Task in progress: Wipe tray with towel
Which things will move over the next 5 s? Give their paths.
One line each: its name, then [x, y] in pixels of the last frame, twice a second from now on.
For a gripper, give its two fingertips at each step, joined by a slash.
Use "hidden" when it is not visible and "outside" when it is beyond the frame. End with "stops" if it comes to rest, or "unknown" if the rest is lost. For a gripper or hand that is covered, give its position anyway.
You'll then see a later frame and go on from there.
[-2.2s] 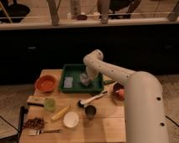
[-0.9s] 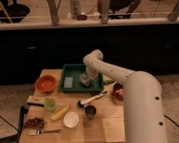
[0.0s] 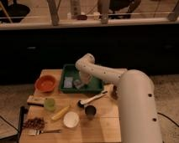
gray towel: [79, 84] [85, 84] [85, 82] [81, 83] [82, 84] [85, 82] [83, 81] [80, 83] [84, 84] [87, 82] [81, 82]
robot's right gripper: [85, 85]/[84, 84] [92, 85]/[91, 84] [91, 82]/[90, 81] [85, 83]/[84, 83] [88, 85]/[87, 85] [92, 82]/[91, 81] [87, 81]/[86, 80] [84, 85]/[83, 84] [92, 85]/[90, 84] [94, 80]/[93, 79] [86, 81]/[85, 80]

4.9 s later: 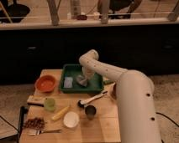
gray towel: [82, 81] [81, 84] [87, 83] [86, 80] [81, 81] [84, 82] [89, 81] [88, 80] stops
robot's right gripper: [88, 80]/[87, 79] [86, 85]/[85, 84] [93, 83]/[92, 82] [92, 79]/[91, 78] [87, 81]/[86, 80] [91, 83]/[90, 82] [94, 80]/[93, 79] stops

